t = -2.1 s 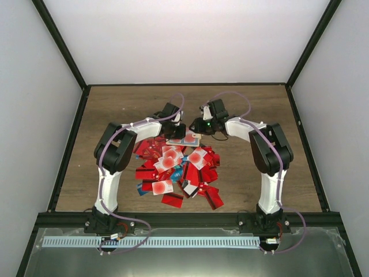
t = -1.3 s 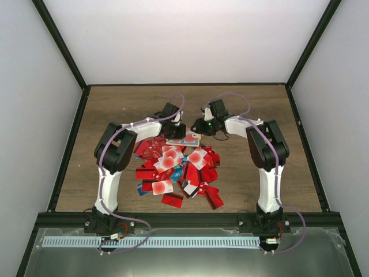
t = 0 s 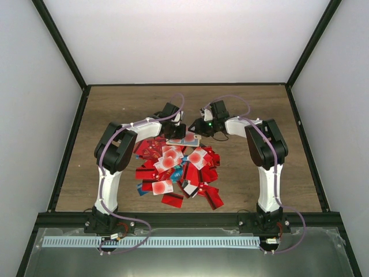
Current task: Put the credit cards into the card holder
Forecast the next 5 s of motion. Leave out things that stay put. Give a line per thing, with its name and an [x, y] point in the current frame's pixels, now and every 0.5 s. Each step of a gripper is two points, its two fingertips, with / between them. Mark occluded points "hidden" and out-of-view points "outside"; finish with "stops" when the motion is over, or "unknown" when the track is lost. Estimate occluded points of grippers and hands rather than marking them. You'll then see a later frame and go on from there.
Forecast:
robot's left gripper: [184, 135]/[184, 135] [184, 135]/[184, 135] [181, 134]/[181, 134] [174, 126]/[174, 126] [159, 129]/[159, 129] [153, 137]/[156, 137] [150, 159]/[158, 158] [154, 164]/[162, 162] [158, 163]/[162, 162] [158, 164]/[163, 162] [161, 164]/[164, 163]
robot's right gripper: [188, 130]/[193, 132] [187, 130]/[192, 131] [185, 130]/[190, 132] [179, 129]/[184, 131] [168, 130]/[173, 132] [169, 131]/[174, 132] [174, 153]/[179, 153] [172, 157]/[177, 157] stops

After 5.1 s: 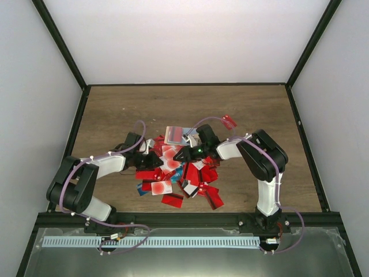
white credit card with red circle: [170, 164] [171, 164] [171, 160] [168, 155] [167, 150] [167, 149] [167, 150] [169, 151] [177, 147] [180, 152] [180, 153]
robot's left gripper: [161, 164]/[163, 163] [163, 164]/[163, 164] [163, 159]/[163, 159] [160, 153]/[160, 153] [159, 152]/[159, 152] [160, 149]/[160, 149] [160, 150]/[160, 150] [156, 154]/[158, 152] [153, 152]/[160, 149] [167, 149]/[171, 150] [175, 153]/[177, 154]
robot's right gripper: [174, 160]/[177, 160] [174, 159]/[178, 159] [176, 157]/[180, 157] [176, 149]/[181, 150] [175, 155]/[178, 158] [172, 152]/[175, 157] [171, 150]/[172, 152] [171, 152]/[171, 152] [182, 144]/[182, 144] [184, 152]/[184, 152] [184, 153]/[184, 153]

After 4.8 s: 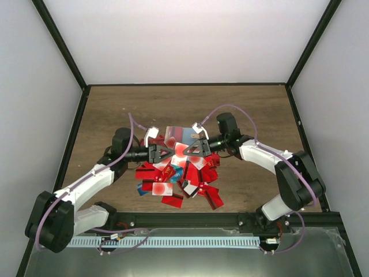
white credit card with red circle: [180, 154] [180, 150] [181, 145] [182, 132] [181, 133] [180, 134] [182, 135] [184, 135] [185, 136] stops
robot's left gripper: [173, 152]/[175, 153] [178, 155]/[178, 155] [179, 144]/[179, 144] [180, 131]/[180, 131] [179, 131]/[179, 131] [178, 134]/[178, 134] [179, 135]/[179, 134] [182, 134]/[182, 134] stops
robot's right gripper: [184, 153]/[184, 153] [184, 153]/[184, 153] [187, 139]/[192, 139] [190, 129]/[197, 131] [189, 126]/[196, 128] [189, 130]/[196, 132] [190, 130]/[196, 132] [190, 130]/[196, 132] [194, 128]/[200, 129] [195, 131]/[202, 133] [195, 131]/[201, 132]

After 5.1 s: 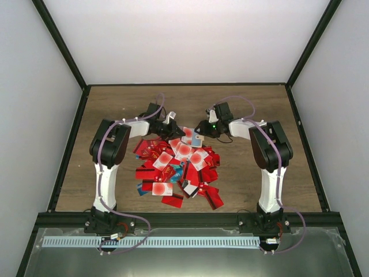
robot's left gripper: [184, 135]/[185, 135] [186, 135]/[186, 135] [188, 135]/[188, 135] [189, 135]/[189, 135] [190, 136]/[190, 136] [188, 137]/[194, 134] [182, 137]/[192, 133] [174, 139]/[186, 136] [166, 149]/[177, 146] [163, 133]/[174, 130] [163, 133]/[172, 130]
robot's right gripper: [195, 131]/[201, 132] [195, 131]/[200, 132] [195, 131]/[200, 132] [195, 131]/[200, 132] [195, 131]/[200, 133] [194, 131]/[200, 133] [194, 132]/[200, 133] [195, 132]/[201, 134] [195, 132]/[201, 134] [195, 128]/[202, 129] [185, 134]/[195, 133]

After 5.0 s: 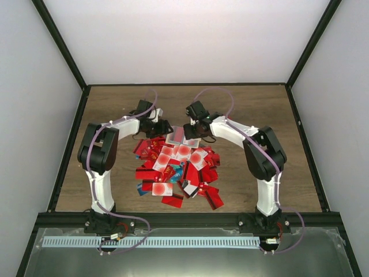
beige card holder with clear sleeves: [183, 137] [183, 137] [183, 137] [183, 136] [183, 136] [183, 136] [183, 136] [186, 136] [190, 136] [194, 136] [197, 136]
white credit card with red circle: [188, 137] [188, 137] [188, 137] [188, 137] [188, 137] [188, 137] [188, 136] [191, 136] [193, 136] [195, 136] hidden
robot's left gripper: [163, 134]/[172, 131] [163, 134]/[172, 131] [163, 134]/[172, 131] [163, 134]/[172, 131] [164, 134]/[171, 132] [165, 134]/[172, 132] [167, 135]/[174, 132] [170, 134]/[176, 131] [177, 128]/[183, 125] [185, 126]/[191, 123] [195, 130]/[200, 128]
robot's right gripper: [185, 134]/[195, 133] [188, 139]/[198, 136] [192, 137]/[202, 134] [197, 135]/[203, 133] [203, 136]/[205, 136] [203, 136]/[204, 136] [201, 135]/[202, 135] [200, 135]/[201, 135] [201, 135]/[201, 135] [205, 134]/[206, 134] [211, 136]/[211, 137]

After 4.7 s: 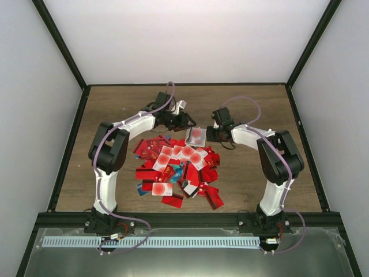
robot's left gripper: [189, 127]/[195, 124] [197, 132]/[202, 130] [195, 135]/[195, 135] [195, 135]/[195, 135] [196, 135]/[196, 135] [196, 135]/[196, 135] [196, 134]/[197, 134] [196, 132]/[199, 131] [198, 135]/[200, 134] stops
robot's right gripper: [209, 136]/[210, 136] [210, 135]/[211, 135] [208, 134]/[209, 134] [202, 136]/[203, 136] [196, 131]/[201, 132] [200, 127]/[202, 127] [200, 130]/[200, 130] stops

